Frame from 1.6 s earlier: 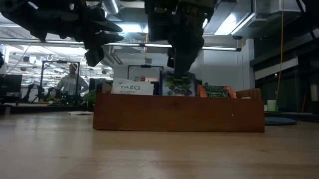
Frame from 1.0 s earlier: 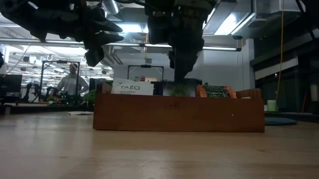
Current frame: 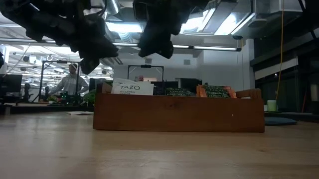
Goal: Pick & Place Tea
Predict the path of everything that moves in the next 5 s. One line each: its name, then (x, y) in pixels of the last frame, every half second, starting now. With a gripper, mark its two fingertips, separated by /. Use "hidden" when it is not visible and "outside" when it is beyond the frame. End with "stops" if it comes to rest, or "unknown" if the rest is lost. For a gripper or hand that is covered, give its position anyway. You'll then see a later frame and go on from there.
robot's left gripper: (118, 56)/(118, 52) (120, 70)/(120, 70) (128, 66)/(128, 65) (131, 67)/(131, 66) (132, 66)/(132, 66) (128, 70)/(128, 70) (111, 86)/(111, 86) (102, 114)/(102, 114) (104, 120)/(104, 120) (110, 118)/(110, 118) (114, 116)/(114, 116)
robot's right gripper: (141, 49)/(142, 57) (139, 49)/(140, 58) (163, 38)/(162, 45) (180, 31)/(180, 38) (180, 31)/(180, 38) (176, 34)/(178, 41) (169, 43)/(171, 50) (155, 66)/(159, 72) (155, 73)/(158, 79) (151, 78)/(155, 84) (146, 101)/(151, 107)

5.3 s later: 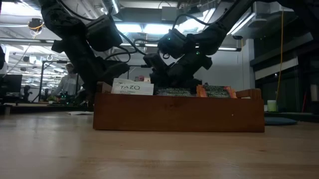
white and orange Tazo tea packet: hidden hidden hidden hidden hidden hidden hidden (125, 60) (125, 44) (125, 28) (124, 13)
robot's left gripper: (119, 114)/(119, 114) (118, 122)/(118, 122) (121, 124)/(121, 124) (122, 123)/(122, 123) (121, 111)/(121, 111) (115, 80)/(117, 78) (110, 73)/(115, 64) (112, 70)/(113, 67) (112, 68)/(112, 68) (126, 48)/(126, 48) (113, 23)/(113, 23)
robot's right gripper: (142, 103)/(147, 109) (143, 104)/(148, 110) (148, 110)/(154, 116) (144, 116)/(146, 119) (143, 111)/(143, 112) (138, 88)/(138, 89) (128, 64)/(128, 64) (128, 62)/(128, 63) (139, 65)/(140, 68) (154, 40)/(156, 51) outside/(156, 8)

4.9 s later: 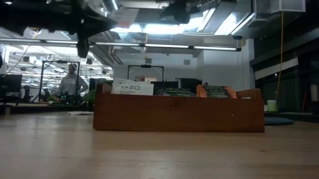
white and orange Tazo tea packet: (125, 15) (120, 4) (118, 0) (119, 0) (123, 1) (125, 1) (130, 44) (134, 75) (134, 83) (134, 85) (133, 87)
robot's left gripper: (117, 25)/(117, 25) (116, 3)/(116, 3) (116, 2)/(116, 1) (117, 4)/(116, 3) (116, 6)/outside (117, 8)/outside (117, 8)/outside (117, 10)/outside (117, 11)/outside stops
robot's right gripper: (157, 2)/(160, 16) outside outside outside outside outside (134, 18)/(134, 18) (146, 57)/(146, 57) (148, 68)/(149, 69) (147, 67)/(148, 68) (143, 61)/(143, 62)

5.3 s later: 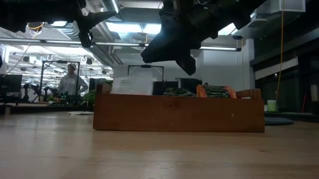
white and orange Tazo tea packet: (82, 113) (82, 113) (82, 113) (82, 113) (82, 113) (83, 113) (89, 114) (103, 115) (103, 115) hidden hidden
robot's left gripper: (117, 13)/outside (117, 13)/outside (111, 47)/(111, 34) (90, 71)/(92, 71) (84, 90)/(84, 90) (81, 111)/(81, 111) (92, 116)/(92, 116) (124, 104)/(125, 103) (96, 97)/(96, 96) (91, 116)/(91, 116) (99, 117)/(99, 117)
robot's right gripper: (143, 58)/(144, 61) (143, 58)/(145, 62) (152, 63)/(154, 68) (147, 43)/(148, 47) (149, 50)/(150, 53) (150, 54)/(151, 56) (148, 51)/(149, 54) (145, 49)/(147, 51) (145, 49)/(146, 51) (143, 65)/(145, 67) (144, 89)/(145, 91)

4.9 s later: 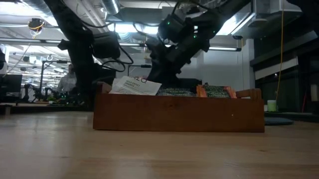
white and orange Tazo tea packet: hidden hidden hidden hidden hidden hidden hidden hidden hidden (137, 38) (124, 32)
robot's left gripper: (98, 117)/(98, 117) (105, 116)/(105, 116) (116, 121)/(116, 121) (113, 123)/(114, 123) (118, 121)/(118, 121) (117, 116)/(117, 116) (103, 99)/(103, 99) (99, 84)/(99, 84) (108, 72)/(109, 72) (109, 23)/(108, 19) (105, 19)/(99, 1)
robot's right gripper: (144, 87)/(146, 89) (138, 88)/(144, 96) (137, 103)/(147, 113) (144, 109)/(154, 117) (141, 106)/(148, 112) (144, 109)/(145, 109) (135, 94)/(135, 94) (137, 52)/(137, 52) (145, 32)/(145, 32) (144, 29)/(144, 29) (126, 18)/(126, 18)

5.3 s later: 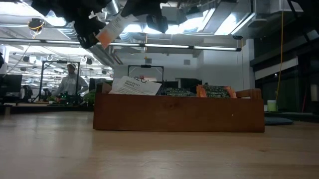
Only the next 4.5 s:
white and orange Tazo tea packet: (116, 28) (107, 21) (104, 17) (104, 17) hidden hidden hidden (150, 0) (156, 6) (144, 33)
robot's left gripper: (105, 28)/(100, 12) (103, 31)/(99, 16) (93, 18)/(93, 15) (101, 11)/(100, 10) outside outside outside outside outside (117, 0)/outside
robot's right gripper: (124, 16)/(124, 16) (120, 9)/(120, 9) (116, 8)/(116, 8) (136, 4)/(139, 12) outside outside outside outside outside (155, 18)/(155, 18)

